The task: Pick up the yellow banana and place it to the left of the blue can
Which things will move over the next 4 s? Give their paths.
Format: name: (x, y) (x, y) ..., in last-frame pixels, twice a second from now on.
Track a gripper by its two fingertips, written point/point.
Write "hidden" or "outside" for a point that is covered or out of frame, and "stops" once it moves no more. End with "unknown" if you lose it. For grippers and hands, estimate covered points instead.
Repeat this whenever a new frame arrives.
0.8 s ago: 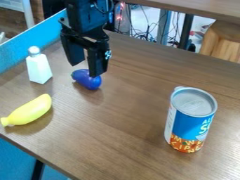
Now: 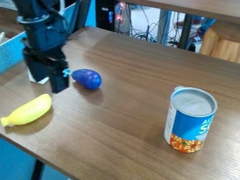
yellow banana: (29, 112) (29, 112) (28, 112) (37, 110) (69, 104) (126, 97) (141, 104) (140, 105) (140, 106)
black robot gripper: (41, 80)/(60, 91) (25, 96)/(44, 108) (23, 109)/(42, 122) (33, 107)/(51, 118) (66, 102)/(82, 111) (124, 97)/(138, 105) (140, 104)/(155, 112) (124, 86)/(143, 95) (72, 67)/(94, 77)

